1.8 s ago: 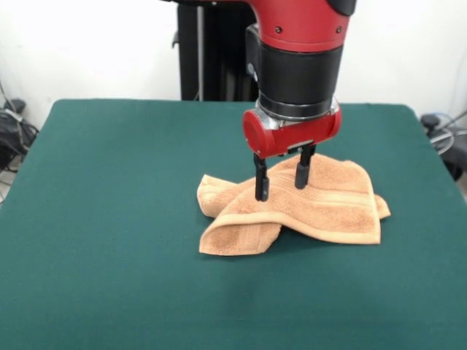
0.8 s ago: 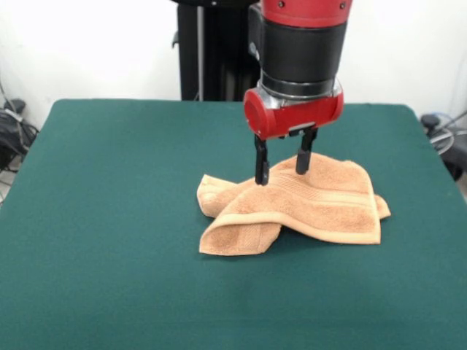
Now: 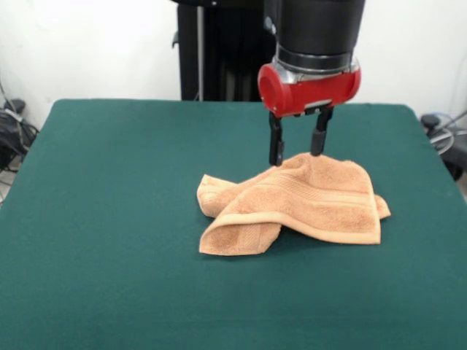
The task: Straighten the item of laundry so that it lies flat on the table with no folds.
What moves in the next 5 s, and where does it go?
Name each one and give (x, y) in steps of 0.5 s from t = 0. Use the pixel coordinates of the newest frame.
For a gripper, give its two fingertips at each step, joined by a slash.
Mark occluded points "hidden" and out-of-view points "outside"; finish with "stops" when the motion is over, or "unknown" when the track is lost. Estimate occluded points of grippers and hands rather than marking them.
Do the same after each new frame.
gripper: (314, 154)/(286, 162) (326, 139)/(298, 146) (328, 134)/(300, 142) (324, 134)/(295, 141) (324, 131)/(296, 138) (343, 130)/(314, 137) (365, 128)/(338, 136) (367, 129)/(340, 137) (347, 130)/(318, 138) (315, 132)/(284, 138) (289, 132)/(257, 138)

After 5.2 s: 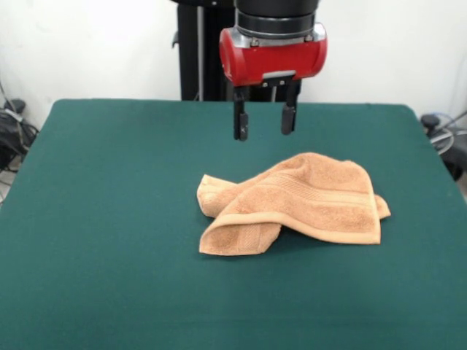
gripper: (283, 132)/(250, 138) (279, 132)/(246, 137) (281, 132)/(248, 137) (288, 132)/(256, 138) (289, 132)/(256, 138) (301, 135)/(269, 141) (306, 152)/(274, 158) (307, 170)/(274, 177) (305, 179)/(271, 187) (304, 186)/(270, 195) (318, 183)/(285, 194)

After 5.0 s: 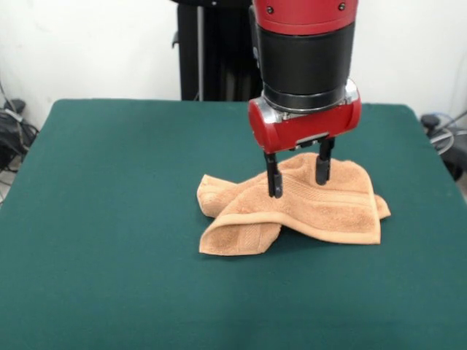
gripper: (319, 183)/(287, 194) (339, 181)/(308, 196) (342, 182)/(313, 197) (323, 177)/(294, 192) (324, 176)/(295, 192) (336, 170)/(308, 187) (347, 162)/(320, 181) (355, 163)/(329, 183) (352, 166)/(327, 186) (349, 177)/(323, 197) (347, 189)/(320, 210)

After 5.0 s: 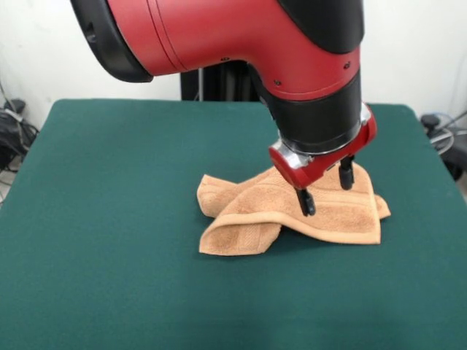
gripper: (346, 188)/(320, 208) (349, 194)/(322, 215) (343, 199)/(318, 222) (341, 196)/(319, 220) (341, 195)/(319, 219) (341, 196)/(319, 220) (342, 197)/(320, 221) (346, 199)/(324, 223) stops

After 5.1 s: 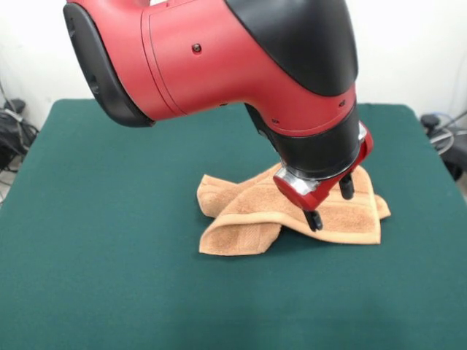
gripper: (348, 199)/(326, 223) (348, 199)/(327, 223) (348, 198)/(327, 222) (345, 197)/(323, 221) (339, 197)/(317, 221) (335, 197)/(313, 220) (334, 204)/(312, 228) (333, 210)/(311, 233) (329, 209)/(306, 232) stops

